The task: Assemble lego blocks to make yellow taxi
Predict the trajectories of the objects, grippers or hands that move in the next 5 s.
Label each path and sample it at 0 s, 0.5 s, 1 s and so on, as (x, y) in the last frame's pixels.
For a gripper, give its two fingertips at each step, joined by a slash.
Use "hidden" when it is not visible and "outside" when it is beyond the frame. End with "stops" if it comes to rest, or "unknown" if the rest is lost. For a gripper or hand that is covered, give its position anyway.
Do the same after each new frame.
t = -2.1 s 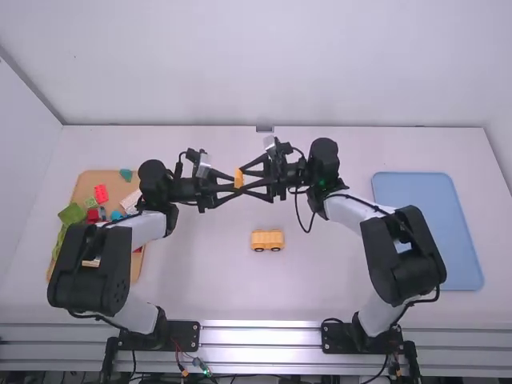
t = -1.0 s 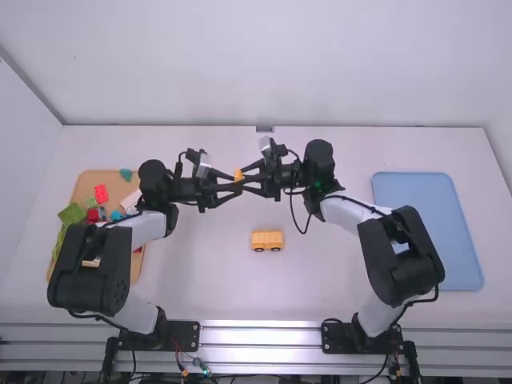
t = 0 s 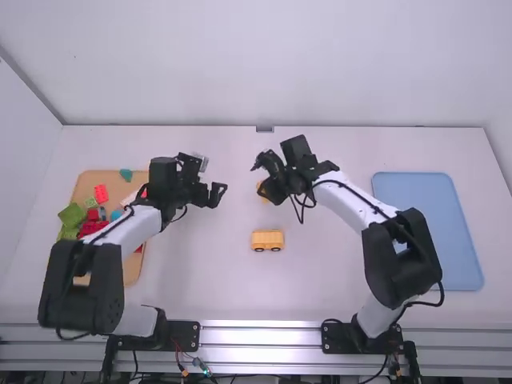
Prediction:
yellow curved lego brick: (263, 191) hidden hidden hidden hidden (231, 240) stops
robot's left gripper: (202, 179)/(227, 187) (138, 186)/(177, 187) (121, 200)/(162, 196) (123, 198)/(163, 193) (122, 198)/(162, 193) (146, 191)/(185, 200) (208, 199)/(224, 229) (234, 221)/(232, 252) (233, 221)/(232, 248) (233, 231)/(233, 252) (233, 235)/(233, 248)
robot's right gripper: (260, 191)/(265, 186) (234, 223)/(237, 215) (229, 242)/(229, 234) (227, 242)/(227, 234) (225, 250)/(226, 220) (225, 212)/(231, 180) (260, 217)/(270, 187) (273, 219)/(284, 190) stops

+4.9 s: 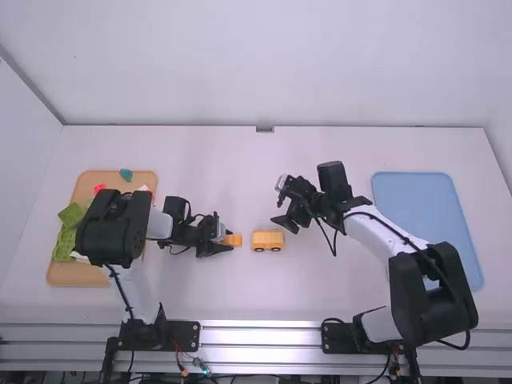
yellow curved lego brick: (231, 240) (232, 241) (232, 241) (232, 228) (241, 225) (244, 224) (246, 225) (255, 230) (262, 235) stops
robot's left gripper: (233, 234)/(233, 248) (233, 237)/(233, 246) (233, 237)/(233, 246) (232, 225)/(233, 234) (242, 225)/(243, 234) (244, 221)/(246, 230) (246, 222)/(247, 231) (253, 224)/(254, 233) (264, 232)/(264, 242) stops
robot's right gripper: (272, 218)/(283, 189) (273, 222)/(282, 192) (278, 241)/(286, 209) (275, 250)/(279, 219) (272, 253)/(271, 223) (265, 250)/(264, 221) (266, 253)/(267, 228) stops

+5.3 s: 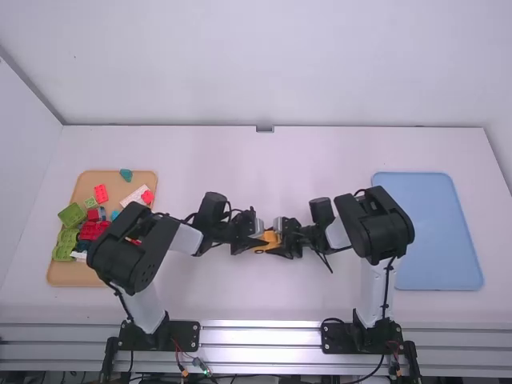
yellow curved lego brick: (266, 237) (267, 237) (267, 237) (267, 237) (267, 237) (269, 232) (284, 202) (358, 188) (412, 203) (421, 219) hidden
yellow lego car base with wheels: (267, 242) (267, 242) (267, 242) (267, 242) (267, 242) (270, 236) (283, 209) (355, 195) (407, 208) (416, 222) hidden
robot's left gripper: (267, 234)/(268, 243) (268, 235)/(269, 243) (267, 236)/(268, 245) (267, 235)/(268, 245) (266, 236)/(267, 248) (264, 223)/(267, 246) (218, 175)/(235, 205) (187, 163)/(213, 180) (183, 161)/(211, 176) (175, 163)/(205, 173) (161, 151)/(195, 158)
robot's right gripper: (266, 250)/(266, 232) (266, 249)/(267, 231) (266, 250)/(266, 232) (266, 250)/(266, 231) (265, 251)/(265, 233) (266, 250)/(266, 231) (269, 229)/(273, 214) (352, 184)/(370, 179) (409, 213)/(429, 220) (401, 217)/(433, 229) (389, 190)/(428, 196)

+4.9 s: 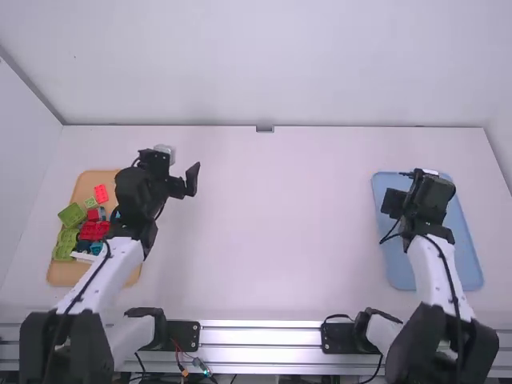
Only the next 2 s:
robot's left gripper: (166, 157)/(199, 165) (157, 154)/(190, 159) (158, 204)/(180, 205) (166, 228)/(176, 229) (164, 220)/(166, 220)
robot's right gripper: (393, 195)/(430, 202) (371, 173)/(410, 174) (359, 195)/(385, 196) (358, 223)/(369, 223) (366, 220)/(369, 220)

